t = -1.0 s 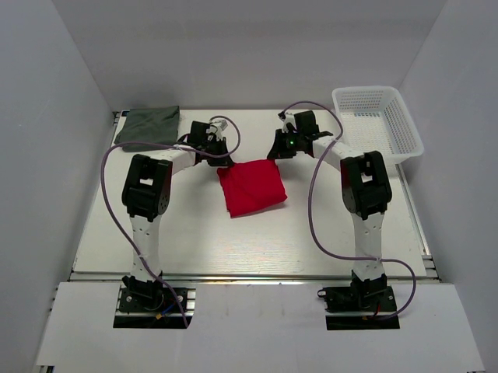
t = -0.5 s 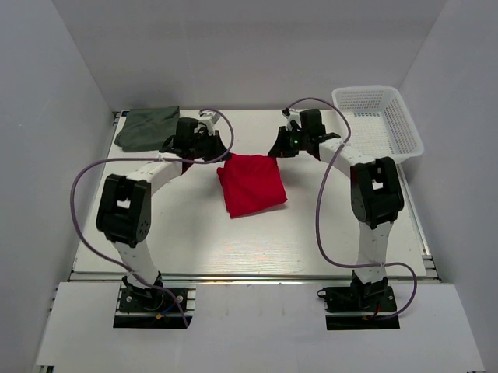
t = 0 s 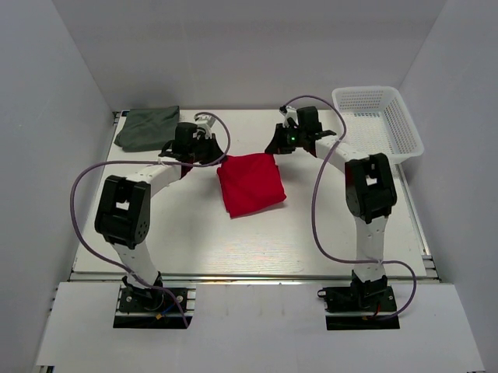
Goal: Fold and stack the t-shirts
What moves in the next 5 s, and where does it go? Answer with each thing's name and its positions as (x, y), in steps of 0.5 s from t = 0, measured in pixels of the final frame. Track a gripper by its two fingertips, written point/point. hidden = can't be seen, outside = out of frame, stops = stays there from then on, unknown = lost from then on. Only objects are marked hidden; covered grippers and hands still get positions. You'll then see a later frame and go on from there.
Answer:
red t-shirt: (251, 183) (250, 185) (250, 185) (251, 186) (254, 185) (256, 184) (256, 183) (261, 182) (253, 175) (224, 158) (181, 131)
robot's left gripper: (226, 158)/(226, 158) (209, 163)/(228, 160) (223, 148)/(241, 146) (236, 172)/(249, 170) (236, 165)/(249, 165) (230, 163)/(245, 163) (222, 191)/(239, 187) (232, 182)/(244, 179) (240, 178)/(241, 178) (209, 146)/(210, 146) (168, 117)/(169, 118)
robot's right gripper: (266, 151)/(266, 151) (257, 150)/(271, 148) (259, 161)/(270, 158) (260, 190)/(268, 192) (270, 184)/(281, 184) (259, 185)/(269, 181) (257, 197)/(265, 196) (262, 188)/(271, 182) (279, 195)/(294, 188) (286, 197)/(304, 191) (287, 194)/(306, 190)

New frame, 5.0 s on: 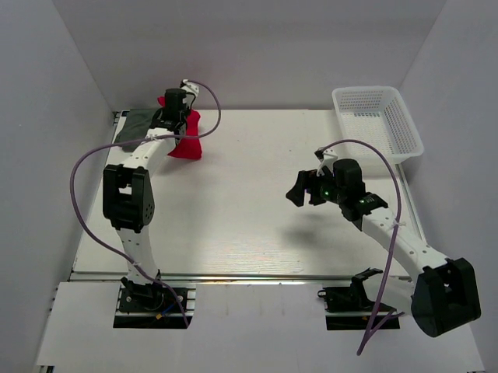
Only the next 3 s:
red t-shirt: (181, 131) (162, 120) (152, 124) (149, 127) stops
robot's left gripper: (168, 117)/(169, 118) (149, 100)/(150, 101) (129, 105)/(137, 107) (119, 108)/(141, 110) (160, 129)/(185, 126) (216, 193)/(239, 198) unknown
robot's right gripper: (287, 194)/(306, 190) (285, 192)/(304, 189) (281, 187)/(300, 184) (280, 186)/(298, 183) (283, 193)/(301, 191) (294, 207)/(313, 205) unknown

